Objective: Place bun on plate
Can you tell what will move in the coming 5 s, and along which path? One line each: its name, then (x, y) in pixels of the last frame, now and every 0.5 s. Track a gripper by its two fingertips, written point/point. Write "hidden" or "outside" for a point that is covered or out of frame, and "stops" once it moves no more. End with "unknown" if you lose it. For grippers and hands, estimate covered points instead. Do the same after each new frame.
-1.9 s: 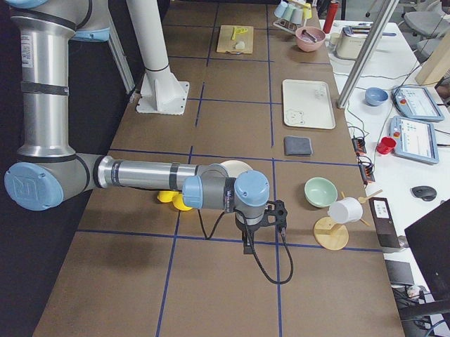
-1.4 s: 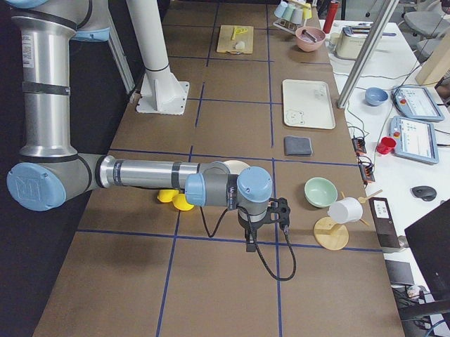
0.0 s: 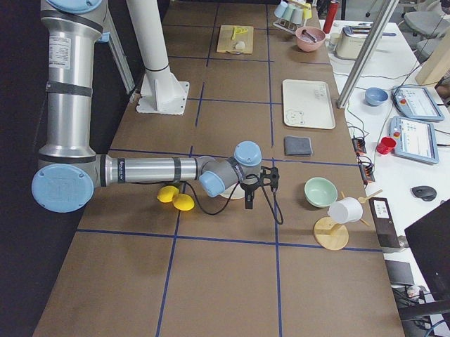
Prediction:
round cream plate: (233, 180) (233, 180) (233, 180) (234, 179) (235, 174) (244, 141) (250, 111) (247, 99) (242, 99) (237, 99) (236, 99)
robot's right gripper: (248, 185)/(247, 205) (237, 188)/(236, 207) (233, 190)/(233, 207) (232, 195)/(232, 203) (233, 192)/(233, 193) (241, 161)/(241, 162) (250, 125)/(249, 126) (240, 109)/(240, 109) (234, 108)/(234, 109) (234, 106)/(233, 109) (240, 95)/(237, 108)

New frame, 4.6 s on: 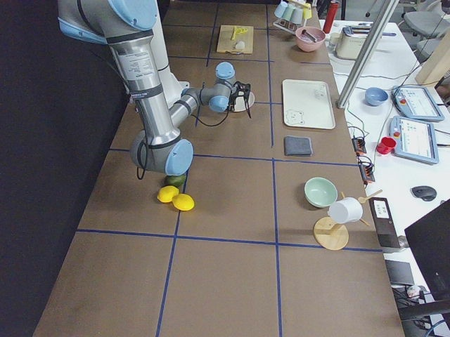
small white bun: (240, 46) hidden hidden (240, 46) (240, 46) (240, 46) (240, 46) (240, 46) (240, 45) (241, 45) (241, 59)
robot's left gripper: outside outside/(258, 5) (250, 17)/(251, 23) (240, 31)/(241, 38) (238, 39)/(239, 46) (239, 42)/(240, 49) (239, 42)/(239, 49) (239, 44)/(239, 48) (239, 44)/(239, 46) (242, 43)/(242, 45) (245, 49)/(246, 51)
robot's right gripper: (234, 105)/(233, 110) (242, 94)/(238, 108) (250, 98)/(249, 112) (259, 110)/(260, 125) (263, 127)/(266, 144) (262, 137)/(266, 154) (262, 138)/(265, 155) (261, 140)/(264, 157) (260, 142)/(263, 159) (260, 146)/(263, 164) (258, 167)/(261, 187)

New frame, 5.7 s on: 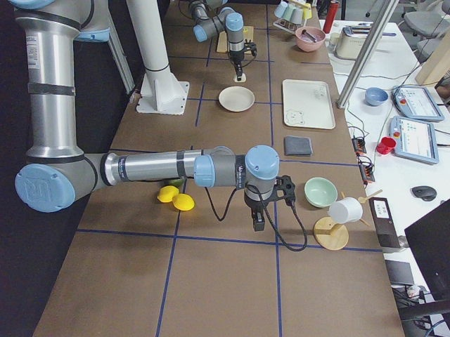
small white bun: (240, 78) (238, 87) (235, 96) stops
robot's left gripper: (238, 78)/(239, 80) (235, 90)/(235, 93) (234, 95)/(235, 98) (234, 94)/(235, 100) (239, 85)/(240, 94) (252, 60)/(251, 69) (265, 31)/(262, 40) (271, 3)/(268, 11) outside outside outside
robot's right gripper: (253, 201)/(257, 226) (252, 205)/(256, 230) (252, 206)/(256, 230) (252, 206)/(256, 230) (252, 206)/(256, 230) (253, 206)/(257, 230) (253, 208)/(258, 233) (250, 214)/(252, 239) (250, 213)/(250, 238) (251, 211)/(252, 236) (252, 210)/(254, 235)

